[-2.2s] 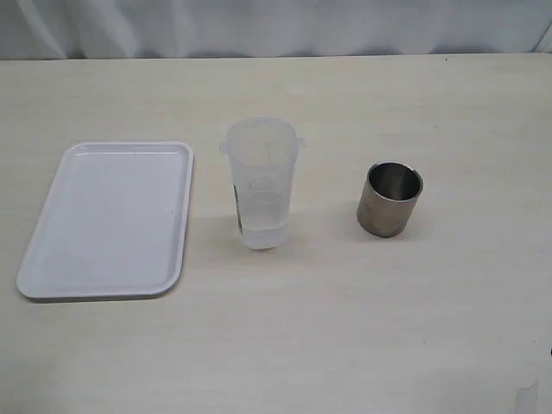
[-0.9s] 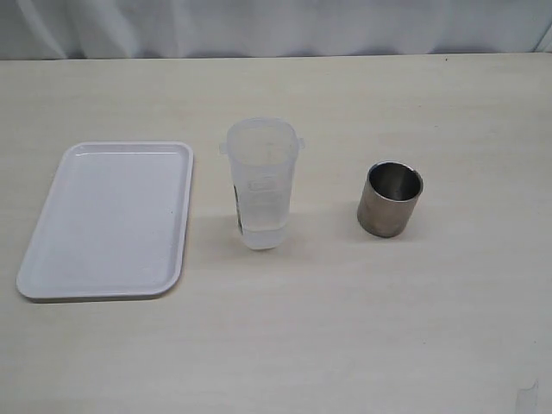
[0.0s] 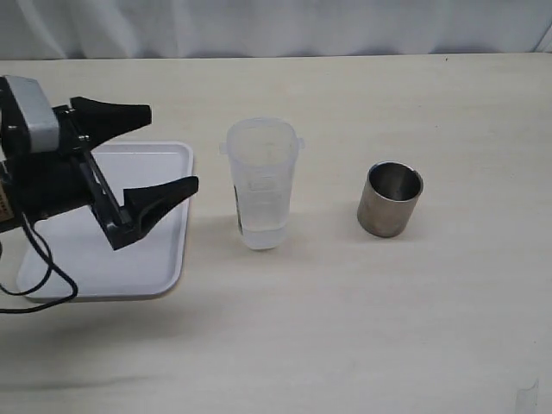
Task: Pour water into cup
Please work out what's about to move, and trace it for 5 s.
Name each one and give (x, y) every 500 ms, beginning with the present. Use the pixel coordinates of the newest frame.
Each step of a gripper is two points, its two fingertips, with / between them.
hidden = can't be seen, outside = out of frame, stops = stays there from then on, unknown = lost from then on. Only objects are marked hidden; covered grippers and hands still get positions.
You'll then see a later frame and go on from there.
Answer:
robot's left gripper: (152, 117)/(196, 183) (208, 149)/(239, 210) (238, 159)/(260, 221) (259, 158)/(279, 221) (261, 150)/(285, 211) (265, 152)/(290, 212) (274, 156)/(301, 215) (275, 156)/(304, 211) (278, 163)/(299, 200) stops
robot's right gripper: outside outside outside outside outside outside outside outside outside outside (466, 163)/outside

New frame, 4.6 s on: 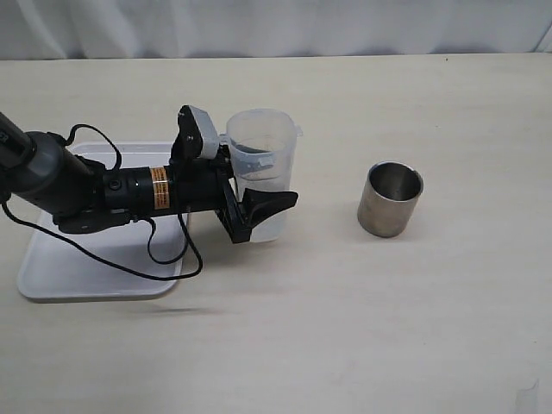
stainless steel cup: (390, 199) (390, 199) (390, 199) (394, 201) (402, 205) (404, 206) (407, 206) (408, 206) (405, 207) (403, 208) (383, 199)
robot's right gripper: outside (434, 174)/(514, 144) (364, 199)/(421, 165) (356, 203)/(410, 171) (348, 197)/(401, 162) (362, 186)/(419, 148) (365, 203)/(421, 170) (350, 200)/(403, 161) (388, 194)/(452, 161) (365, 216)/(420, 187) (333, 204)/(380, 175)

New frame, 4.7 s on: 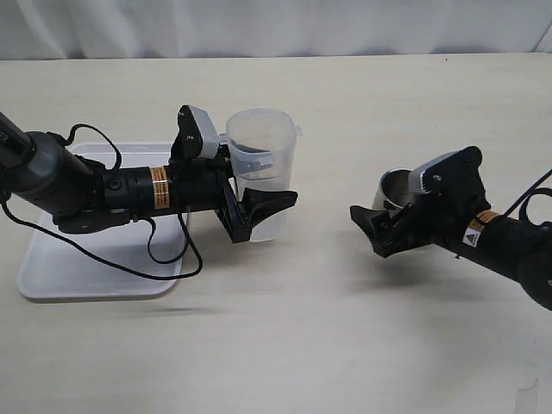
clear plastic container: (261, 174) (261, 171) (260, 168) (259, 167) (259, 166) (259, 165) (259, 164) (259, 164) (260, 151) (260, 120) (271, 129)
stainless steel cup: (398, 205) (371, 194) (344, 183) (329, 186) (323, 192) (324, 191) (324, 191) (324, 191) (322, 190) (320, 187) (319, 185)
robot's left gripper: (277, 161)/(298, 197) (276, 161)/(298, 197) (275, 159)/(297, 195) (270, 154)/(294, 189) (270, 153)/(294, 188) (270, 152)/(294, 188) (269, 152)/(293, 187) (269, 152)/(293, 187) (269, 149)/(293, 185) (259, 106)/(283, 143) (279, 111)/(291, 157)
robot's right gripper: (351, 209)/(402, 179) (328, 194)/(372, 165) (303, 187)/(334, 161) (294, 205)/(319, 172) (291, 209)/(316, 174) (289, 207)/(320, 164) (293, 218)/(325, 177) (286, 210)/(318, 170) (290, 206)/(315, 172) (289, 203)/(314, 168) (289, 201)/(314, 166)

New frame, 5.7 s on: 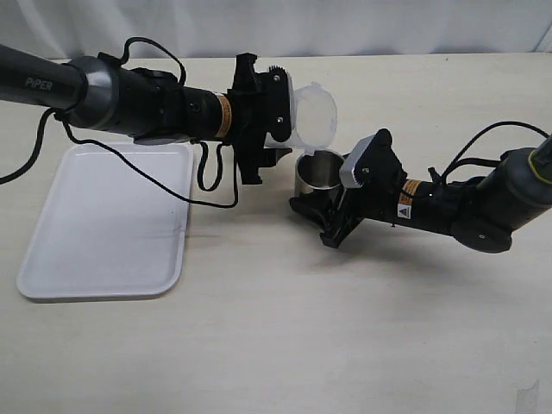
clear plastic container: (279, 121) (280, 118) (280, 115) (279, 111) (280, 108) (282, 105) (284, 102) (284, 101) (287, 98) stops
robot's left gripper: (287, 98)/(289, 147) (294, 95)/(288, 144) (297, 91)/(286, 140) (300, 89)/(285, 137) (297, 79)/(279, 126) (301, 77)/(280, 121) (304, 75)/(281, 119) (307, 75)/(281, 117) (310, 67)/(284, 109) (319, 68)/(290, 108) (315, 70)/(286, 110)

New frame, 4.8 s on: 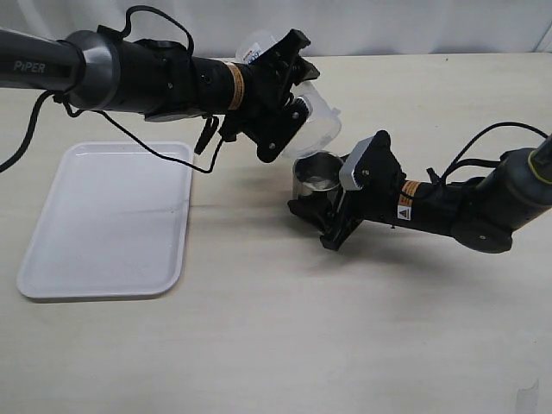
clear plastic container: (289, 96) (291, 92) (289, 89) (259, 62) (173, 20) (93, 23) (22, 34) (47, 50) (66, 65) (66, 68) (68, 71)
robot's left gripper: (315, 70)/(285, 110) (311, 63)/(287, 108) (289, 64)/(288, 116) (254, 64)/(281, 104) (172, 2)/(213, 18) outside/(113, 10) (10, 29)/(53, 34) (46, 44)/(85, 51) (68, 55)/(105, 64) (66, 60)/(105, 69) (63, 59)/(109, 70)

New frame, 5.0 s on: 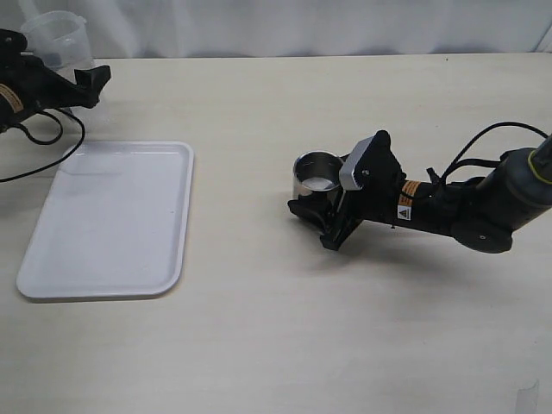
robot's left gripper: (63, 59)/(109, 70) (55, 61)/(110, 72) (65, 64)/(118, 80) (40, 70)/(96, 85) (32, 72)/(90, 91) (6, 47)/(73, 69) outside/(60, 43) outside/(42, 34) outside/(42, 32) outside outside

